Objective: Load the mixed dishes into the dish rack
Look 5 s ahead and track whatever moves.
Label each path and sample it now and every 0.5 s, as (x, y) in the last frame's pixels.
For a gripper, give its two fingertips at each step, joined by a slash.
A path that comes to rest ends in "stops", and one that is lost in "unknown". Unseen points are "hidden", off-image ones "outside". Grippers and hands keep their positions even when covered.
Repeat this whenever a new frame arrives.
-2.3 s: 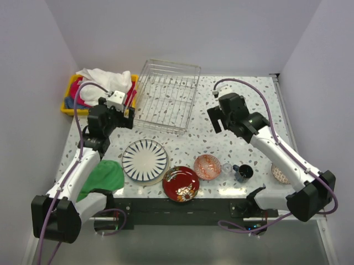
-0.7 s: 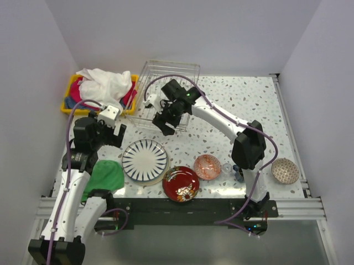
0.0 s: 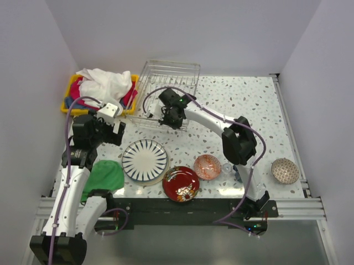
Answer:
wire dish rack: (166, 96) (178, 100) (187, 106) (196, 108) (201, 113) stops
robot's left gripper: (104, 123)/(123, 131) (107, 125)/(125, 133) (110, 125)/(128, 134) (117, 128)/(133, 136) (118, 129)/(134, 137) (134, 111)/(148, 124) (146, 116)/(157, 128) (140, 113)/(153, 125) (139, 111)/(151, 123) (147, 113)/(159, 126) (148, 114)/(159, 126)
robot's right gripper: (175, 128)/(175, 127) (194, 135)/(194, 135) (201, 142)/(201, 142) (214, 143)/(214, 142) (220, 153)/(220, 141) (233, 151)/(237, 136) (234, 175)/(236, 159) (232, 176)/(232, 161) (229, 174)/(229, 160) (228, 174)/(229, 159) (226, 174)/(226, 161)

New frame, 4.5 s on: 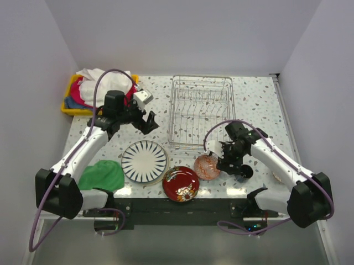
robot's left gripper: (147, 113)/(158, 125) (148, 114)/(160, 126) (149, 113)/(160, 125) (154, 113)/(165, 124) (162, 131)/(170, 137) (162, 124)/(169, 128) (159, 104)/(167, 111) (159, 111)/(166, 117) (157, 116)/(165, 123) (157, 119)/(165, 125) (157, 121)/(165, 128)
robot's right gripper: (229, 174)/(229, 159) (226, 174)/(226, 161) (227, 174)/(227, 164) (230, 171)/(231, 161) (225, 157)/(229, 146) (198, 126)/(204, 117) (192, 80)/(200, 73) (203, 86)/(210, 80) (213, 89)/(221, 84) (213, 93)/(220, 89) (212, 94)/(225, 89)

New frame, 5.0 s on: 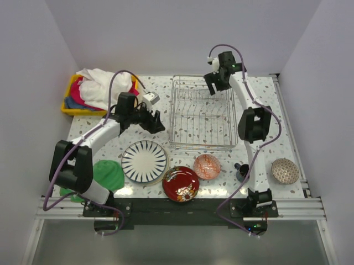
small clear glass: (218, 93) (218, 93) (218, 93) (218, 93) (218, 93) (218, 93) (218, 93) (215, 93) (209, 93) (203, 92) (204, 91)
robot's left gripper: (157, 121)/(165, 128) (156, 116)/(165, 124) (156, 119)/(164, 127) (157, 123)/(164, 129) (158, 122)/(165, 128) (159, 123)/(166, 129) (161, 122)/(168, 128) (161, 121)/(168, 127) (161, 121)/(168, 127) (164, 121)/(167, 124) (167, 110)/(170, 112)
robot's right gripper: (212, 94)/(226, 88) (224, 83)/(240, 76) (217, 96)/(226, 93) (221, 84)/(222, 84) (227, 84)/(227, 84) (229, 82)/(229, 82) (229, 84)/(229, 84) (227, 87)/(227, 87) (213, 87)/(214, 87) (209, 86)/(209, 86) (205, 86)/(205, 86)

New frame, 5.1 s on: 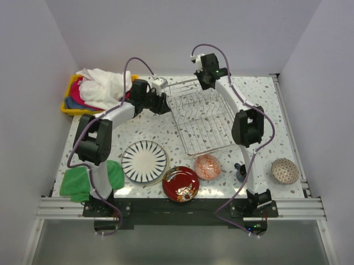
dark blue mug: (244, 173) (244, 173) (244, 173) (244, 173) (244, 173) (242, 164) (220, 120) (194, 96) (185, 98) (185, 96) (189, 86)
robot's left gripper: (167, 108)/(171, 110) (166, 98)/(172, 101) (151, 100)/(162, 104) (146, 101)/(156, 106) (147, 104)/(157, 109) (152, 105)/(162, 108) (166, 101)/(173, 96) (176, 95)/(181, 90) (179, 96)/(184, 90) (183, 98)/(188, 92) (187, 89)/(192, 86)
robot's right gripper: (205, 86)/(205, 86) (209, 79)/(213, 77) (231, 105)/(242, 98) (247, 159)/(251, 150) (248, 170)/(251, 161) (250, 161)/(250, 160) (244, 110)/(245, 109) (199, 95)/(199, 95) (189, 99)/(189, 98) (187, 96)/(187, 95) (194, 103)/(196, 91)

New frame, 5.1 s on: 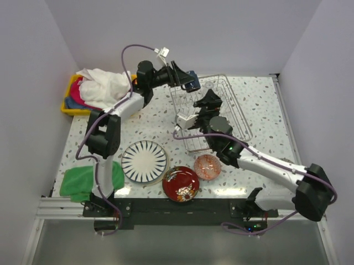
dark blue mug: (191, 81) (202, 71) (200, 76) (197, 81) (195, 85) (196, 88) (195, 89) (194, 91) (195, 92) (197, 93) (198, 92)
robot's left gripper: (190, 79)/(195, 78) (199, 64)/(207, 72) (198, 68)/(206, 78) (198, 73)/(204, 84) (194, 79)/(200, 89) (195, 81)/(201, 91) (195, 81)/(201, 91) (195, 81)/(201, 93) (196, 82)/(201, 92) (201, 82)/(207, 93) (200, 73)/(207, 82)
robot's right gripper: (202, 106)/(208, 90) (230, 106)/(248, 93) (237, 110)/(256, 100) (235, 113)/(254, 103) (234, 113)/(252, 104) (232, 114)/(250, 104) stops

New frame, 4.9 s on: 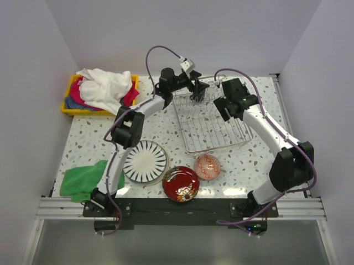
small clear glass: (211, 88) (211, 88) (211, 88) (217, 87) stops
dark blue mug: (198, 92) (198, 92) (198, 92) (203, 90) stops
orange patterned bowl: (207, 167) (207, 167) (207, 167) (207, 167) (207, 167) (207, 167) (207, 167) (207, 167) (207, 166) (213, 163) (213, 139)
robot's left gripper: (201, 74)/(209, 84) (170, 76)/(170, 76) (171, 114)/(171, 114) (178, 106)/(178, 106) (178, 98)/(178, 98) (162, 98)/(169, 101) (148, 108)/(156, 112) (146, 109)/(154, 113) (143, 113)/(151, 117) (143, 117)/(151, 121) (149, 108)/(156, 112)
robot's right gripper: (230, 114)/(248, 104) (236, 101)/(254, 95) (240, 110)/(243, 109) (242, 111)/(242, 110) (242, 111)/(242, 111) (236, 109)/(251, 105) (221, 156)/(223, 142) (220, 177)/(215, 164) (215, 180)/(211, 172) (221, 182)/(221, 182) (212, 158)/(212, 158)

